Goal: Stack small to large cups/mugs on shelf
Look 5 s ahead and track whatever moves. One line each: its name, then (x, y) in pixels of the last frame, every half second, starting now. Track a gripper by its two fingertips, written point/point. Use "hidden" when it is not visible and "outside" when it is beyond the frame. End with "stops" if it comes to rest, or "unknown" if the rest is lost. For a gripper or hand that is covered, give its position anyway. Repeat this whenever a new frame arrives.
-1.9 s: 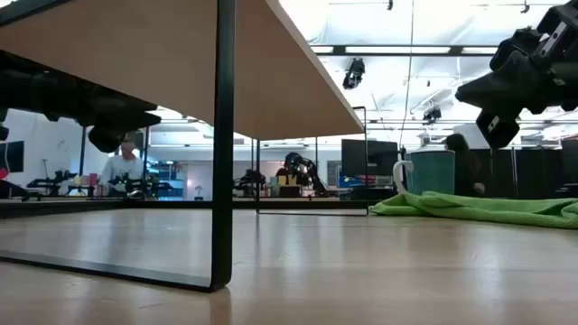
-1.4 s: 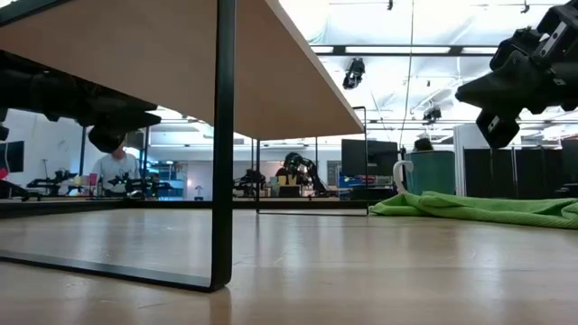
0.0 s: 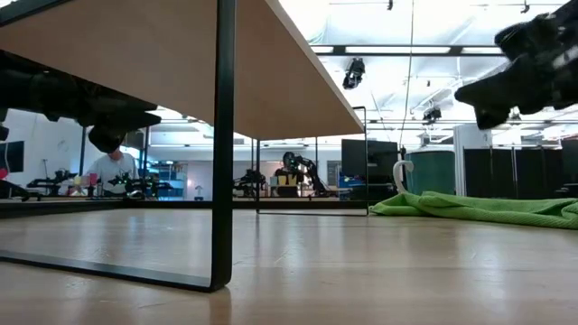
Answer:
robot's left gripper: (159, 118)/(157, 107) (159, 118)/(157, 107) (163, 88)/(159, 76) outside outside outside outside (113, 14)/outside (33, 9)/outside (24, 8)/outside (48, 36)/(38, 14)
robot's right gripper: (457, 93)/(455, 94) (453, 81)/(451, 82) (455, 18)/(454, 19) outside outside outside outside outside (425, 1)/(426, 2) (429, 20)/(430, 21) (436, 22)/(436, 23)

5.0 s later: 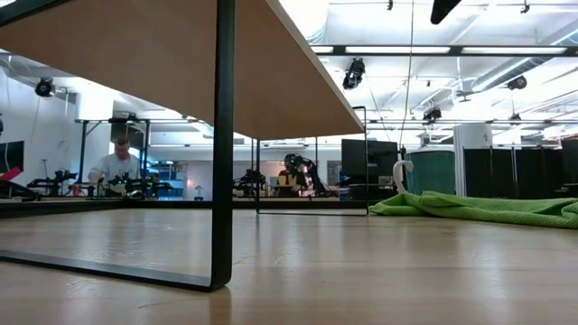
robot's left gripper: (48, 36)/(38, 14) (84, 27)/(76, 3) (101, 21)/outside outside outside outside outside outside outside outside outside

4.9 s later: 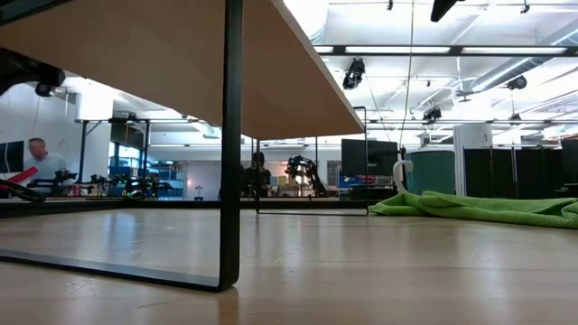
pink plastic cup: hidden (57, 162) (89, 169) (117, 175) (122, 179) stops
robot's left gripper: outside (61, 108)/(61, 108) (96, 117)/(96, 117) (106, 137)/(106, 137) (113, 145)/(114, 145) (134, 126)/(140, 124) (170, 81)/(176, 76) (197, 42)/(202, 35) (222, 9)/outside outside outside
robot's right gripper: (436, 19)/(436, 20) (436, 19)/(436, 20) (435, 19)/(435, 20) (435, 19)/(435, 20) (435, 19)/(435, 20) (435, 21)/(435, 23) (427, 36)/(426, 40) (446, 85)/(441, 85) (434, 118)/(431, 119) (439, 138)/(434, 139) (438, 152)/(433, 152)

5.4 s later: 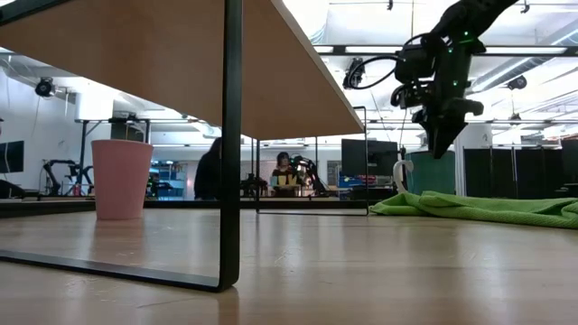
teal mug with white handle: (428, 181) (428, 181) (430, 171) (434, 139) (414, 82) (387, 21) (336, 22) (317, 35) (318, 46) (319, 56) (316, 63)
robot's right gripper: (434, 156)/(430, 156) (432, 157)/(431, 157) (437, 150)/(437, 150) (437, 110)/(437, 110) (433, 56)/(432, 56) outside outside outside (327, 19)/(327, 19) (327, 22)/(327, 22) (327, 32)/(327, 33)

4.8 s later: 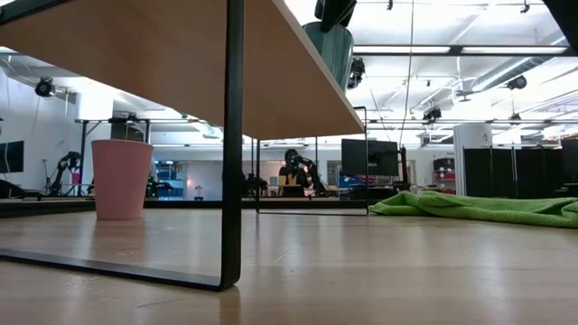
pink plastic cup: (121, 179) (121, 179) (121, 179) (121, 179) (121, 179) (121, 179) (121, 179) (121, 179) (121, 179) (121, 179) (129, 147)
teal mug with white handle: (320, 62) (311, 65) (309, 65) stops
robot's left gripper: outside outside outside outside outside outside outside (129, 76)/(132, 70) (122, 120)/(126, 117) (135, 134)/(139, 133) (138, 112)/(138, 112)
robot's right gripper: (329, 31)/(329, 31) (321, 31)/(321, 33) (307, 27)/(306, 30) (302, 13)/(302, 16) outside outside outside outside outside stops

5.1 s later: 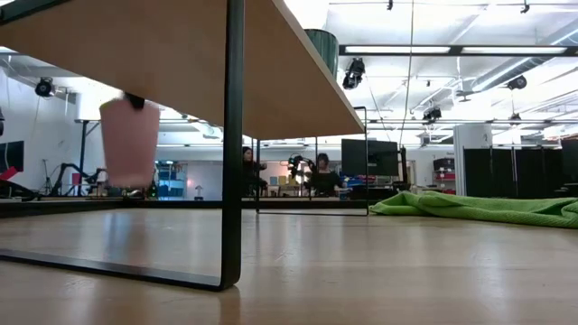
pink plastic cup: (130, 142) hidden hidden hidden hidden (260, 25) (260, 28) stops
robot's left gripper: (142, 98)/(142, 98) outside outside outside outside outside outside outside outside outside outside

